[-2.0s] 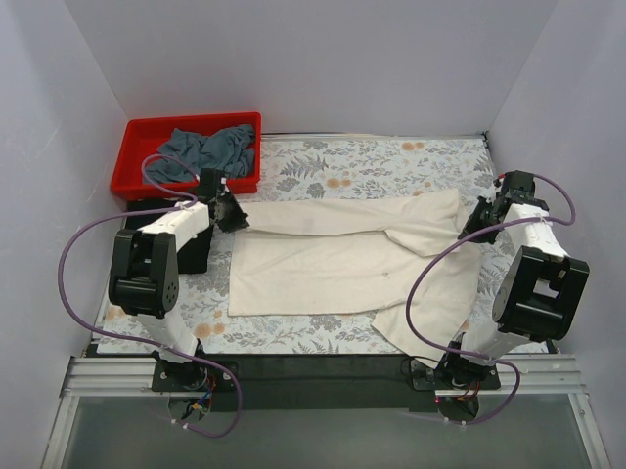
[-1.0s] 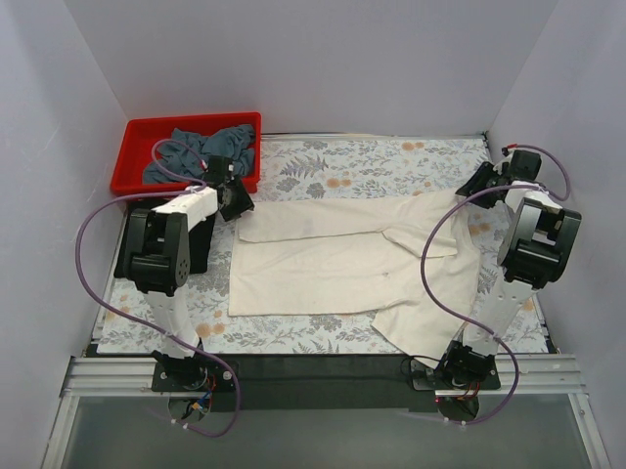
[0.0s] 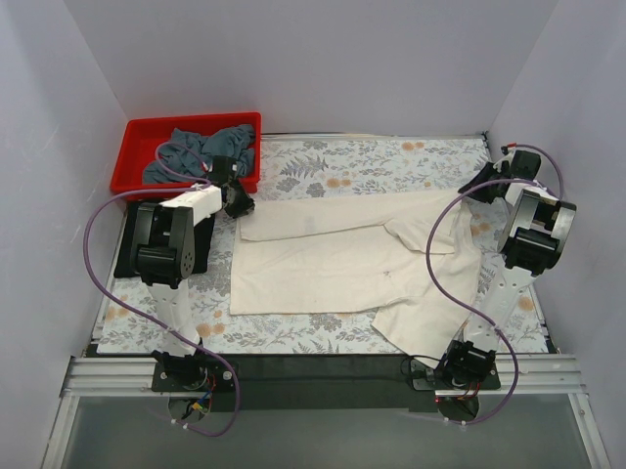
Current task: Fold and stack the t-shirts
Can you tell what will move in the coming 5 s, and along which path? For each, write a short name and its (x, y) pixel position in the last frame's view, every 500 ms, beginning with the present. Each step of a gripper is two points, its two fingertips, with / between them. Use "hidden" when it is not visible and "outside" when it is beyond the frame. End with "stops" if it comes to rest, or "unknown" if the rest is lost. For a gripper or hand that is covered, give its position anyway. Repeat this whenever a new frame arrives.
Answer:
robot's left gripper: (245, 213)/(252, 208) (247, 211)/(265, 201) (245, 230)/(255, 226) (239, 236)/(248, 232) (238, 234)/(251, 230) (239, 233)/(253, 229) stops
robot's right gripper: (460, 190)/(462, 191) (454, 193)/(463, 198) (391, 214)/(398, 213) (397, 236)/(405, 235) (409, 237)/(414, 236) (416, 224)/(421, 223) (411, 215)/(417, 214) (387, 247)/(393, 245) (401, 232)/(408, 230) stops

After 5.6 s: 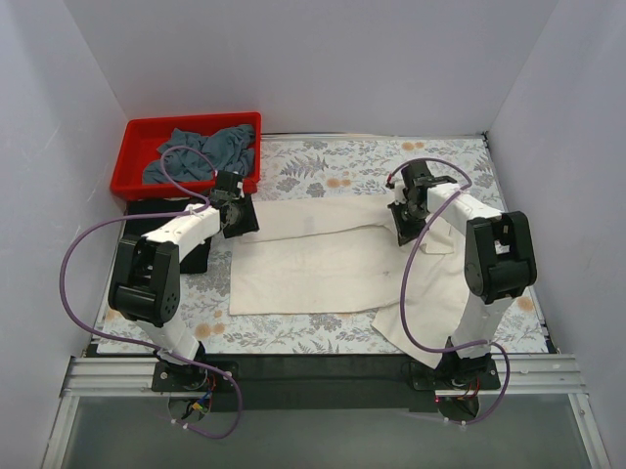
robot's right gripper: (399, 244)/(402, 243) (389, 250)/(396, 250) (386, 249)/(395, 247) (391, 250)/(398, 249) (395, 251)/(396, 251) (389, 249)/(390, 249) (378, 249)/(383, 249) (430, 251)/(437, 251) (452, 256)/(458, 259) (447, 251)/(452, 253) (445, 255)/(448, 257)

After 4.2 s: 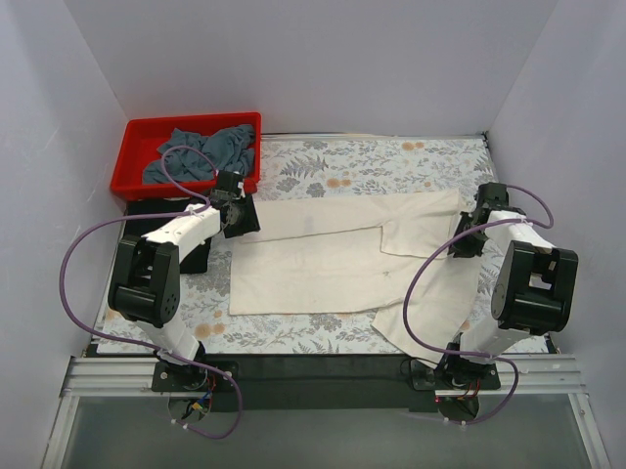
cream t-shirt: (365, 261) (365, 261) (365, 261) (365, 261) (365, 262) (365, 263) (365, 263) (370, 258) (376, 252) (383, 247) (387, 244)
robot's left gripper: (242, 234)/(257, 229) (243, 234)/(258, 229) (243, 234)/(258, 229) (243, 234)/(258, 229) (242, 234)/(257, 230) (241, 221)/(256, 217) (240, 227)/(254, 223) (240, 224)/(254, 220) (256, 208)/(270, 204) (263, 201)/(276, 197) (268, 200)/(282, 195)
robot's right gripper: (449, 252)/(454, 255) (445, 252)/(450, 254) (445, 256)/(446, 257) (444, 257)/(445, 258) (440, 267)/(444, 269) (464, 207)/(473, 213) (458, 201)/(466, 206) (462, 197)/(463, 197) (477, 191)/(478, 191) (486, 186)/(487, 186) (484, 179)/(491, 182)

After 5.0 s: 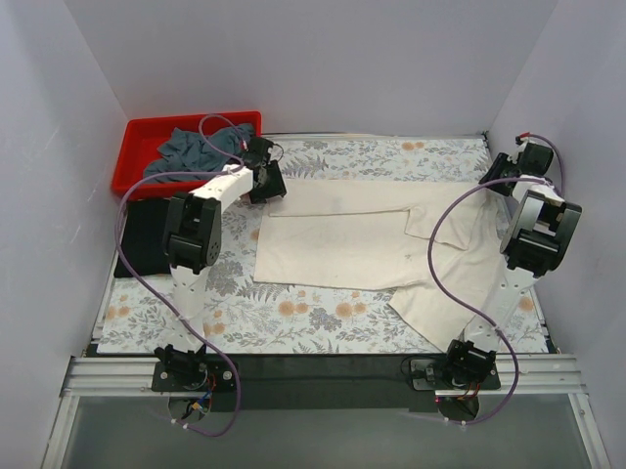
cream t-shirt: (387, 244) (387, 244) (387, 244) (387, 244) (387, 244) (387, 244) (387, 244) (387, 244) (389, 239) (390, 228) (391, 223)
robot's left gripper: (265, 201)/(281, 195) (246, 202)/(269, 194) (241, 270)/(264, 264) (245, 279)/(263, 275) (251, 279)/(260, 278) (255, 278)/(258, 278) (255, 278)/(258, 278) (254, 278)/(258, 278) (251, 269)/(254, 269) (248, 244)/(251, 243) (255, 225)/(258, 224)
robot's right gripper: (481, 181)/(489, 185) (469, 196)/(482, 201) (468, 259)/(483, 267) (465, 272)/(480, 281) (464, 276)/(479, 285) (467, 288)/(482, 297) (473, 287)/(486, 297) (478, 288)/(479, 289) (483, 283)/(485, 284) (487, 254)/(487, 254) (489, 236)/(490, 236)

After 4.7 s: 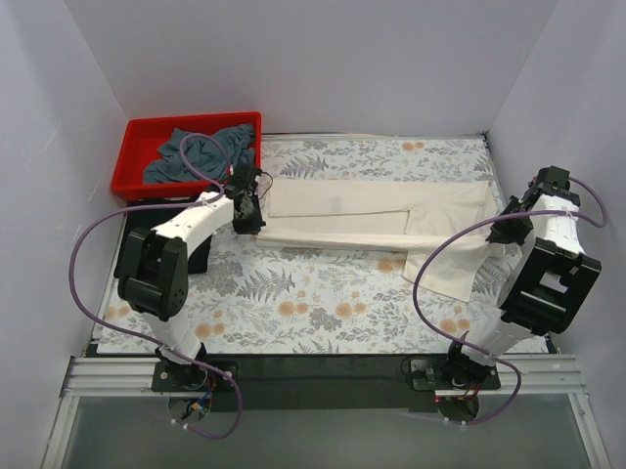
robot's left gripper: (253, 233)/(256, 232) (257, 224)/(260, 224) (259, 221)/(262, 220) (242, 220)/(267, 214) (249, 229)/(275, 225) (252, 232)/(275, 229) (252, 233)/(275, 230) stops
robot's right gripper: (489, 240)/(490, 240) (487, 236)/(488, 236) (485, 236)/(488, 238) (480, 227)/(492, 234) (453, 272)/(467, 279) (449, 281)/(462, 289) (454, 280)/(455, 281) (463, 206)/(464, 207) (453, 185)/(454, 186) (456, 179)/(457, 179) (460, 182)/(463, 184)

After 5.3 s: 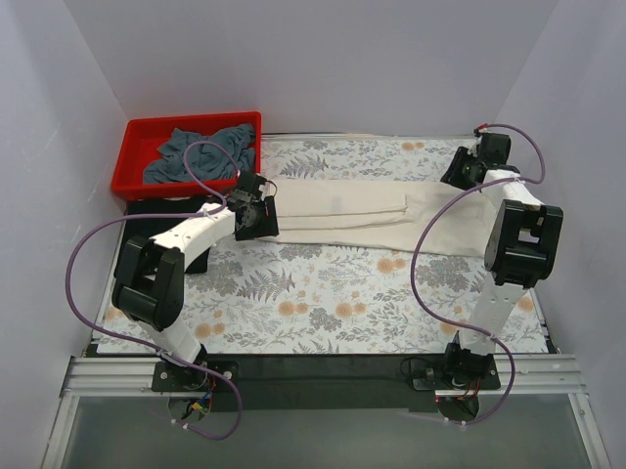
robot's right gripper: (441, 179)/(451, 183) (403, 191)/(415, 191) (409, 194)/(413, 194) (404, 191)/(405, 191) (396, 191)/(397, 191) (395, 185)/(404, 182) (440, 180)/(449, 181) (440, 189)/(447, 191) (443, 190)/(444, 190) (441, 182)/(442, 182) (437, 181)/(443, 182)

